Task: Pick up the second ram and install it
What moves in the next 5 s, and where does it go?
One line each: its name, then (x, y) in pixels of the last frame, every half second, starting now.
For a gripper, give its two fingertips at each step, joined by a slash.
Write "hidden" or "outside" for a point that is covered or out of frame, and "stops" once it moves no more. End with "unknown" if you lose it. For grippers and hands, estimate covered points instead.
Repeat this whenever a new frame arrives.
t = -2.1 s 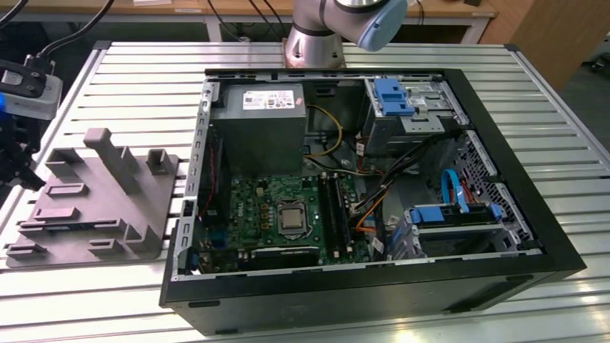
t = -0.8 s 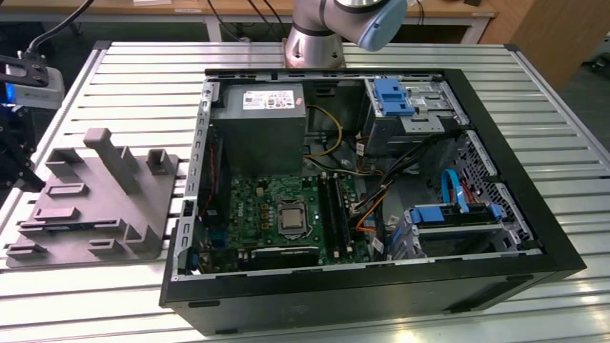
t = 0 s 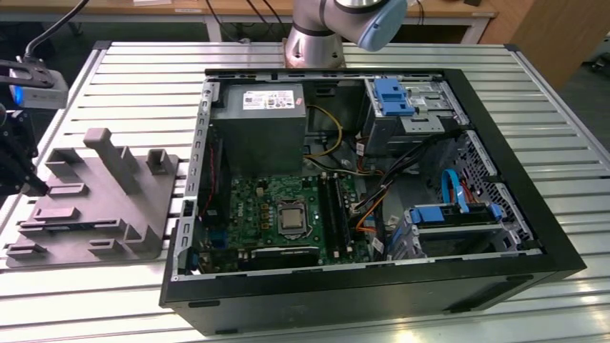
gripper: (45, 199)/(45, 199) (46, 200)/(45, 200) (48, 203)/(47, 203) (51, 206)/(51, 206) (55, 209)/(55, 209) (56, 212)/(56, 212) stops

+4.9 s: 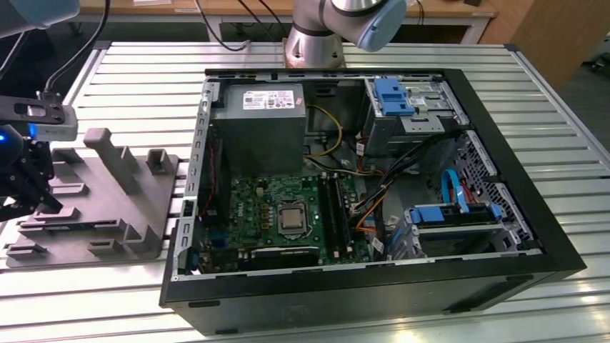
gripper: (59, 215)/(59, 215) (59, 215)/(59, 215) (60, 215)/(60, 216) (62, 217)/(61, 217) (67, 222)/(67, 222) (68, 223)/(68, 223) (68, 224)/(68, 224) (68, 224)/(68, 224) (70, 220)/(66, 228) stops

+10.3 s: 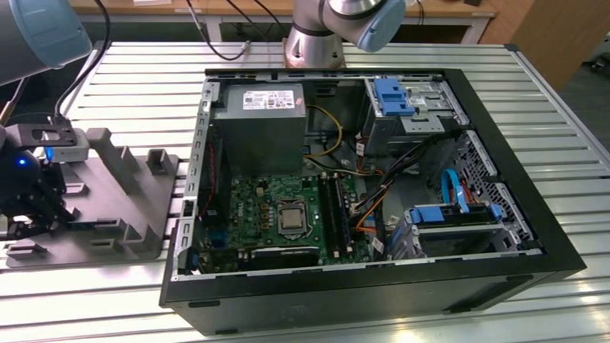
RAM stick: (71, 226) (71, 226) (71, 226) (71, 226) (71, 226) (71, 226) (70, 225) (68, 223) (64, 219) (60, 215) (54, 209)
gripper: (73, 226)/(70, 232) (73, 226)/(71, 232) (73, 227)/(71, 231) (73, 228)/(72, 230) (72, 228)/(72, 230) (73, 228)/(72, 230) (73, 228)/(72, 230) (70, 226)/(70, 228) (66, 223)/(66, 224) (60, 218)/(60, 220) (53, 213)/(52, 214)

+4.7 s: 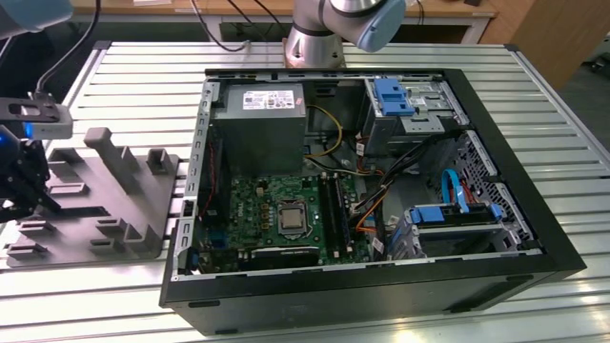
RAM stick: (58, 213) (51, 207) (45, 200) (39, 193) (36, 188) (33, 182) (30, 177) (28, 170) (25, 163) (22, 155) (19, 146)
gripper: (58, 216)/(57, 218) (50, 210)/(49, 211) (42, 204)/(41, 205) (34, 197)/(33, 199) (27, 192)/(26, 193) (21, 187)/(20, 189) (15, 182)/(14, 184) (6, 176)/(6, 177) outside outside outside

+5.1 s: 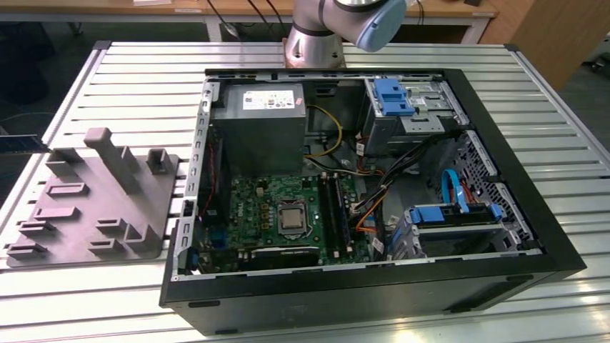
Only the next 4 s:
RAM stick: (18, 144) (15, 136) (13, 129) (12, 126) (11, 122) (10, 119) (13, 118) (18, 118) (22, 118)

